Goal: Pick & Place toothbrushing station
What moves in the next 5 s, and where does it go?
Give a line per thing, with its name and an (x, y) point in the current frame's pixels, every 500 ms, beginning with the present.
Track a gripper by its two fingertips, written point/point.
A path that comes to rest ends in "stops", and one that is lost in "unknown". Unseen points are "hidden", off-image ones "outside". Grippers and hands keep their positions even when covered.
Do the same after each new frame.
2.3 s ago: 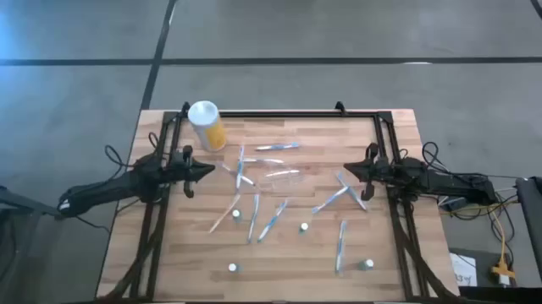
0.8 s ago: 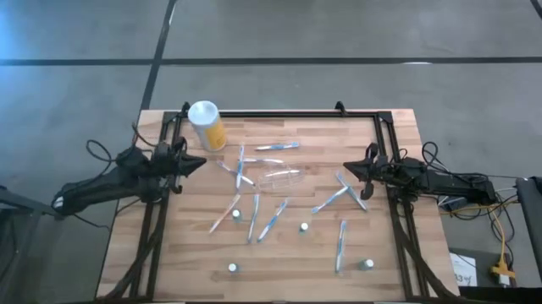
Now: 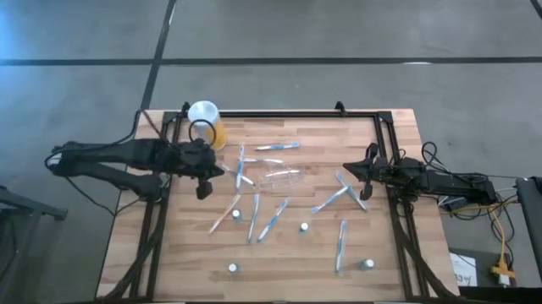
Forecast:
small teal bottle with white cap: (237, 216) (237, 216) hidden hidden hidden hidden hidden hidden hidden hidden (228, 199)
robot's left gripper: (224, 172)/(224, 172) (233, 197)/(233, 203) (239, 199)/(244, 213) (232, 201)/(240, 211) (232, 204)/(240, 215) (234, 209)/(242, 219) (234, 210)/(241, 220) (235, 210)/(242, 220) (237, 212)/(240, 217) (238, 209)/(240, 214) (226, 195)/(226, 201)

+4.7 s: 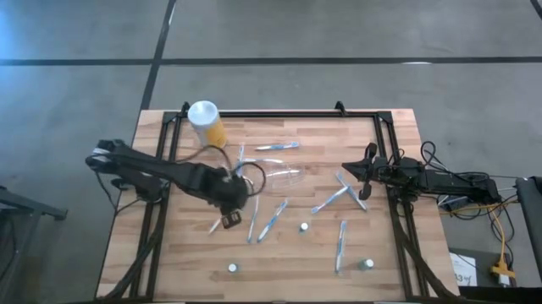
small teal bottle with white cap: hidden (228, 199) (213, 196) (216, 180) hidden hidden hidden hidden hidden hidden hidden
robot's left gripper: (235, 200)/(237, 206) (218, 192)/(218, 198) (205, 192)/(205, 197) (209, 184)/(209, 188) (241, 165)/(243, 170) (273, 164)/(274, 169) (277, 162)/(278, 167) (279, 160)/(280, 165) (279, 161)/(279, 167) (278, 164)/(277, 169) (276, 165)/(275, 171)

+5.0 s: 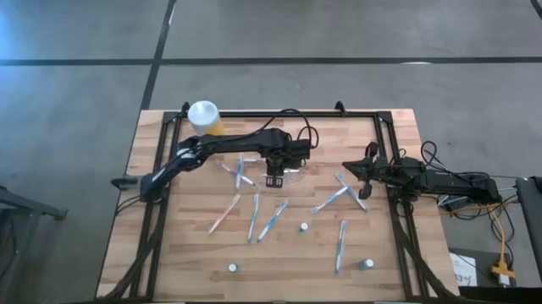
robot's left gripper: (276, 165)/(275, 171) (276, 165)/(276, 172) (276, 163)/(275, 174) (272, 153)/(273, 170) (252, 166)/(252, 185) (224, 180)/(223, 189) (231, 192)/(231, 193) (229, 196)/(229, 197) (226, 198)/(226, 198) (226, 210)/(226, 210) (229, 241)/(230, 243)

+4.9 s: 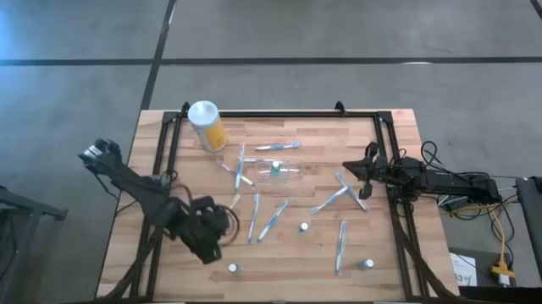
small teal bottle with white cap: (234, 268) hidden hidden hidden hidden hidden hidden hidden (228, 222) (217, 214) (215, 201)
robot's left gripper: (226, 234)/(226, 236) (238, 260)/(241, 273) (229, 261)/(237, 280) (229, 258)/(235, 276) (232, 257)/(237, 275) (232, 259)/(236, 274) (233, 265)/(235, 271) (238, 248)/(238, 254) (220, 214)/(220, 220) (209, 210)/(208, 215) (207, 203)/(206, 208)
robot's right gripper: (342, 164)/(342, 164) (342, 165)/(342, 165) (341, 166)/(341, 165) (341, 165)/(341, 165) (341, 165)/(341, 165) (341, 165)/(341, 165) (341, 165)/(341, 165) (341, 166)/(341, 165) (340, 174)/(340, 174) (339, 176)/(339, 176) (342, 171)/(342, 171)

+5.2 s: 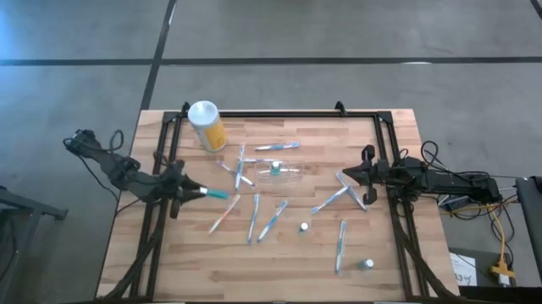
small teal bottle with white cap: (214, 193) (237, 178) (270, 172) hidden hidden hidden hidden hidden hidden hidden hidden
robot's left gripper: (207, 190)/(207, 195) (226, 169)/(227, 175) (272, 167)/(272, 173) (278, 164)/(278, 169) (279, 164)/(279, 170) (277, 167)/(276, 172) (276, 169)/(275, 174) (275, 169)/(275, 174) (275, 166)/(275, 177) (272, 163)/(272, 174) (251, 165)/(251, 169)

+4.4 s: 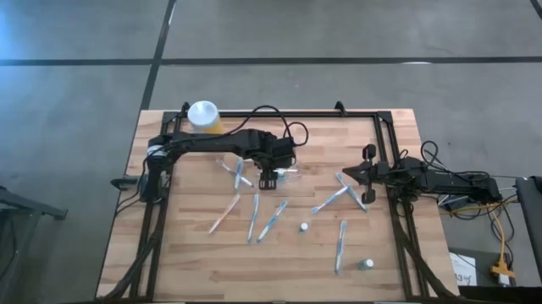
robot's left gripper: (274, 163)/(274, 174) (258, 163)/(258, 169) (234, 171)/(234, 172) (228, 177)/(228, 177) stops
robot's right gripper: (343, 170)/(343, 170) (343, 170)/(343, 169) (343, 170)/(343, 170) (344, 167)/(344, 167) (334, 169)/(334, 169) (315, 207)/(311, 195) (308, 228)/(302, 216) (307, 234)/(301, 223) (305, 235)/(299, 225) (304, 232)/(302, 228) (305, 229)/(302, 224)

